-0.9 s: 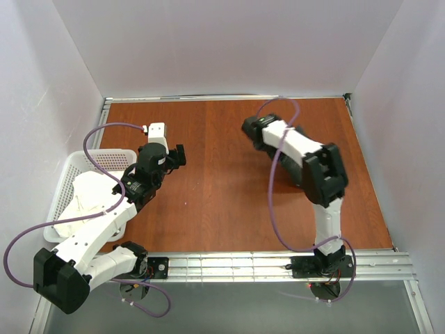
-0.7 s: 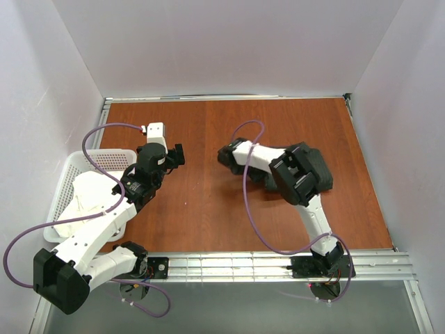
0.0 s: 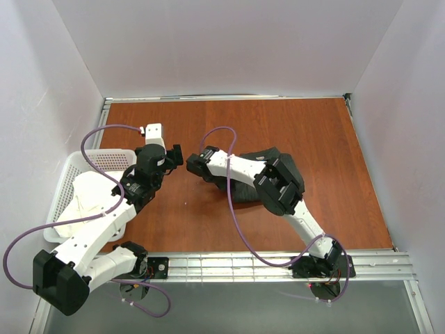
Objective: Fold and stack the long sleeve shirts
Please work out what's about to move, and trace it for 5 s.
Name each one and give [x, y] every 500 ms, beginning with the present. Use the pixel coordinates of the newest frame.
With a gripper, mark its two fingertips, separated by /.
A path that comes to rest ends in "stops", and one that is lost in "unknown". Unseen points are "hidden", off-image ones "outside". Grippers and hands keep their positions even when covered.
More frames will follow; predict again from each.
dark pinstriped folded shirt: [264, 176] [261, 178] [261, 178] [261, 178] [261, 178] [261, 178] [258, 179] [258, 180] [259, 181] stops
left gripper: [177, 145]/[181, 161] [170, 133]/[181, 141] [213, 148]/[225, 164] [231, 157]/[242, 172] [223, 166]/[233, 179] [225, 160]/[233, 171] [228, 167]/[232, 176] [230, 175]/[233, 185] [235, 187]/[238, 200] [234, 193]/[240, 206] [233, 194]/[241, 207]
right gripper: [211, 179]/[218, 182] [197, 171]/[206, 185] [283, 152]/[277, 170] [285, 159]/[282, 169] [272, 171]/[281, 178] [271, 173]/[281, 181] [269, 180]/[282, 190] [270, 185]/[279, 193] [270, 172]/[282, 182] [271, 157]/[281, 166] [256, 143]/[270, 153]

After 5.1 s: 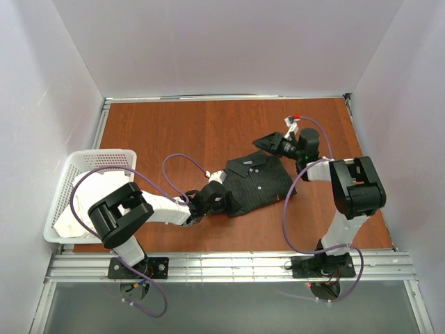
dark pinstriped folded shirt: [259, 184] [256, 185] [254, 186] [252, 187] [251, 187] [254, 183] [272, 160] [306, 129] [320, 117] [323, 114] [324, 113]
left gripper: [233, 194]/[241, 207] [232, 192]/[239, 206] [213, 175]/[221, 189] [188, 152]/[196, 166] [171, 136]/[179, 151] [169, 135]/[177, 151] [167, 135]/[175, 151] [166, 135]/[175, 151] [165, 135]/[174, 150] [164, 134]/[174, 149] [142, 135]/[157, 143]
right gripper: [253, 142]/[267, 151] [255, 152]/[268, 161] [256, 169]/[268, 179] [258, 187]/[267, 200] [258, 198]/[265, 212] [261, 194]/[267, 204] [282, 175]/[285, 181] [316, 141]/[318, 148] [333, 131]/[337, 139] [336, 129]/[344, 141] [347, 134]/[355, 150]

